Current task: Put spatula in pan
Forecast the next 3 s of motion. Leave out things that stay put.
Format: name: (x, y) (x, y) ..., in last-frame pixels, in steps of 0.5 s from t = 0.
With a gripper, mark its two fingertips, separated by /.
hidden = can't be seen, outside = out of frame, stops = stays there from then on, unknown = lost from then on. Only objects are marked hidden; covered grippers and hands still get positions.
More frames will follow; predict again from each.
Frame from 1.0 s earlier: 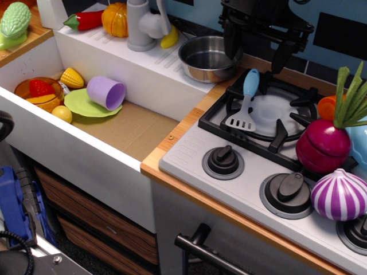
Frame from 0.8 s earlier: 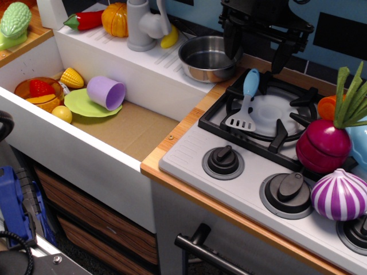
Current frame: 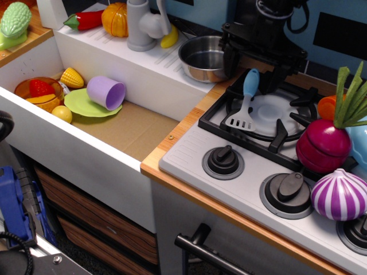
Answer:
white spatula with blue handle: (245, 103) (245, 103) (241, 103) (229, 71) (192, 53) (184, 59) (176, 64)
black robot gripper: (228, 78)/(269, 93) (231, 90)/(260, 99) (238, 93)/(257, 99) (226, 66)/(246, 72) (191, 50)/(210, 56) (188, 48)/(207, 55) (184, 45)/(204, 54)

